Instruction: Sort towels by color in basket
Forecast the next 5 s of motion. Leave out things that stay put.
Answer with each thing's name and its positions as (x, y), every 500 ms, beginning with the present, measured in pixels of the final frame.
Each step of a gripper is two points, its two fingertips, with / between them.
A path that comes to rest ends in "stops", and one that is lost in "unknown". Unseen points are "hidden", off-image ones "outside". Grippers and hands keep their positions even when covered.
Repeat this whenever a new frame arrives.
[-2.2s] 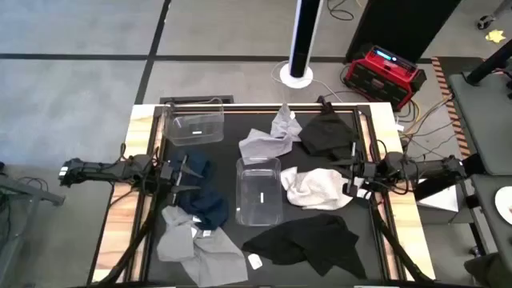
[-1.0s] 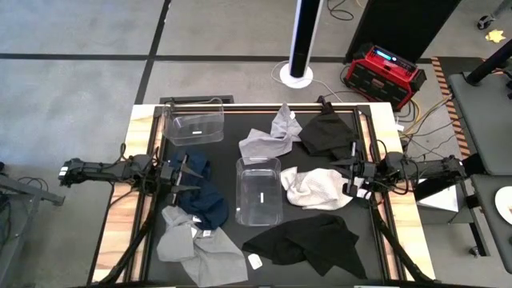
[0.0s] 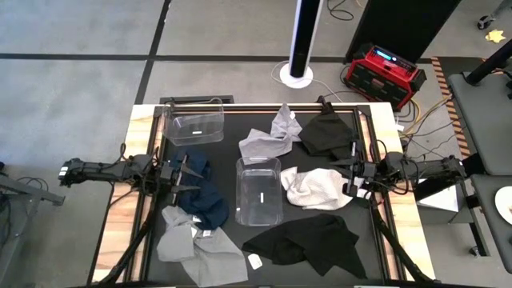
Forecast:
left gripper: (203, 178)/(200, 188) (203, 178)/(200, 188) (203, 178)/(200, 188) (203, 178)/(200, 188) (202, 176)/(199, 187) (196, 169)/(193, 180) (194, 162)/(191, 174) (204, 161)/(201, 171) (204, 157)/(199, 166) (212, 154)/(210, 163) (221, 151)/(220, 160)
right gripper: (330, 163)/(334, 170) (330, 163)/(334, 170) (330, 163)/(334, 170) (330, 163)/(334, 170) (331, 162)/(334, 170) (332, 156)/(333, 163) (329, 142)/(328, 151) (327, 145)/(325, 152) (323, 153)/(324, 159) (319, 155)/(320, 165) (316, 157)/(316, 172)

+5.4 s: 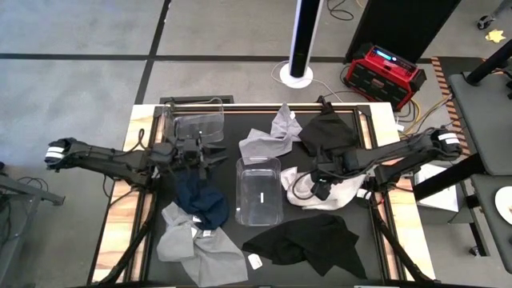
white towel: (321, 188) (321, 188) (317, 180) (312, 172) (306, 165) (297, 160) (286, 154) (266, 146) (246, 138) (228, 126) (216, 115)
left gripper: (227, 148)/(229, 158) (229, 149)/(230, 158) (230, 149)/(231, 159) (231, 149)/(231, 160) (233, 149)/(233, 161) (235, 150)/(235, 162) (236, 149)/(236, 162) (229, 140)/(231, 156) (223, 131)/(226, 150) (208, 121)/(212, 139) (194, 115)/(199, 133)
right gripper: (313, 159)/(313, 177) (309, 166)/(312, 185) (312, 161)/(314, 174) (316, 156)/(316, 163) (316, 149)/(315, 153) (311, 141)/(309, 144) (301, 132)/(300, 135) (276, 122)/(275, 125) (251, 113)/(249, 116) (231, 100)/(230, 103) (220, 90)/(219, 93)

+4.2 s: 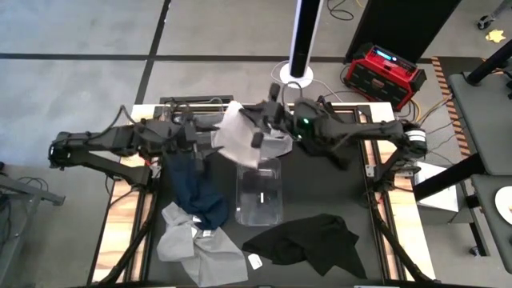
white towel: (238, 134) (222, 120) (213, 112) (207, 106) (204, 104) (204, 113) (207, 122) stops
left gripper: (221, 128)/(224, 147) (199, 116)/(204, 134) (191, 115)/(195, 133) (186, 114)/(189, 132) (183, 114)/(186, 131) (183, 114)/(186, 131) (185, 116)/(189, 133) (188, 117)/(192, 135) (189, 118)/(193, 135) (191, 119)/(195, 135) (193, 121)/(197, 136)
right gripper: (241, 109)/(239, 112) (225, 94)/(224, 97) (217, 88)/(215, 91) (210, 83)/(208, 86) (205, 81)/(204, 84) (201, 90)/(200, 93) (204, 101)/(203, 105) (209, 107)/(208, 111) (212, 111)/(211, 116) (214, 112)/(214, 119) (216, 110)/(216, 120)

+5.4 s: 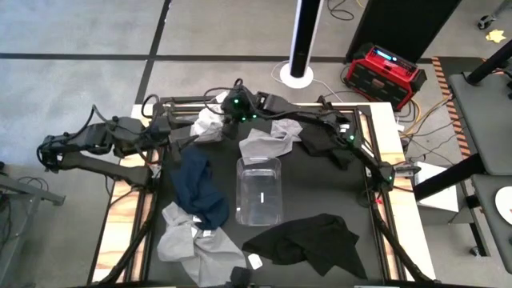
left gripper: (195, 122)/(199, 136) (203, 127)/(206, 139) (212, 122)/(212, 132) (215, 108)/(212, 117) (213, 109)/(209, 117) (210, 113)/(207, 119) (209, 114)/(207, 120) (209, 112)/(206, 119) (208, 112)/(206, 120) (220, 135)/(219, 143) (229, 159)/(225, 166)
right gripper: (218, 107)/(218, 121) (246, 115)/(246, 127) (269, 131)/(269, 143) (277, 137)/(277, 151) (276, 139)/(276, 153) (276, 141)/(276, 154) (276, 141)/(276, 154) (276, 141)/(276, 154) (278, 137)/(278, 153) (296, 142)/(298, 156) (308, 147)/(311, 160)

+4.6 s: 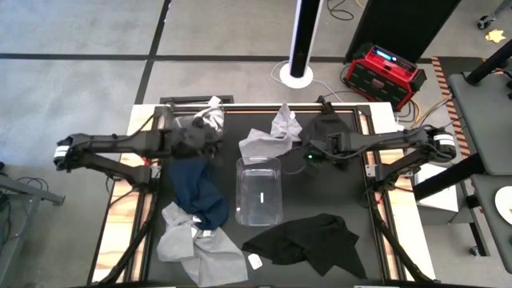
navy blue towel: (198, 190) (198, 190) (198, 190) (198, 190) (198, 190) (198, 190) (199, 190) (200, 190) (203, 188) (208, 183) (214, 174)
left gripper: (223, 141)/(222, 149) (230, 163)/(226, 170) (232, 166)/(224, 175) (220, 168)/(210, 189) (210, 168)/(202, 191) (209, 175)/(203, 191) (207, 181)/(204, 191) (206, 182)/(204, 188) (207, 169)/(205, 175) (206, 153)/(204, 158) (202, 144)/(201, 148)
right gripper: (300, 143)/(302, 157) (310, 148)/(313, 161) (314, 150)/(316, 162) (313, 150)/(314, 163) (311, 150)/(313, 163) (311, 150)/(312, 163) (310, 150)/(311, 163) (310, 150)/(311, 163) (305, 148)/(306, 163) (291, 144)/(293, 162) (282, 141)/(282, 158)

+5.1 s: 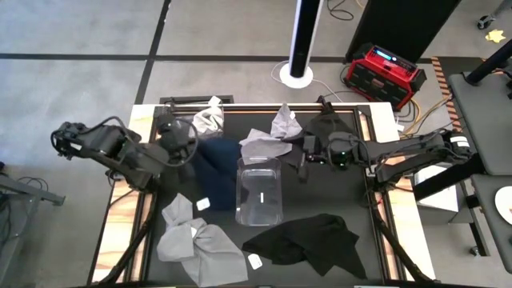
navy blue towel: (215, 172) (220, 167) (229, 166) (222, 157) (225, 161) (227, 164) (229, 168) (243, 167) (258, 165) (261, 163) (257, 161)
left gripper: (201, 142)/(200, 147) (207, 140)/(206, 144) (212, 136)/(211, 141) (207, 128)/(207, 133) (205, 130)/(210, 137) (203, 133)/(214, 141) (202, 135)/(217, 146) (201, 145)/(212, 157) (200, 155)/(207, 169) (205, 160)/(212, 174) (214, 164)/(224, 174)
right gripper: (281, 140)/(280, 158) (267, 147)/(267, 167) (254, 154)/(247, 175) (250, 146)/(246, 157) (247, 146)/(242, 161) (245, 147)/(239, 166) (242, 148)/(236, 170) (260, 140)/(257, 155) (279, 133)/(279, 140) (283, 125)/(284, 130) (278, 117)/(278, 122)

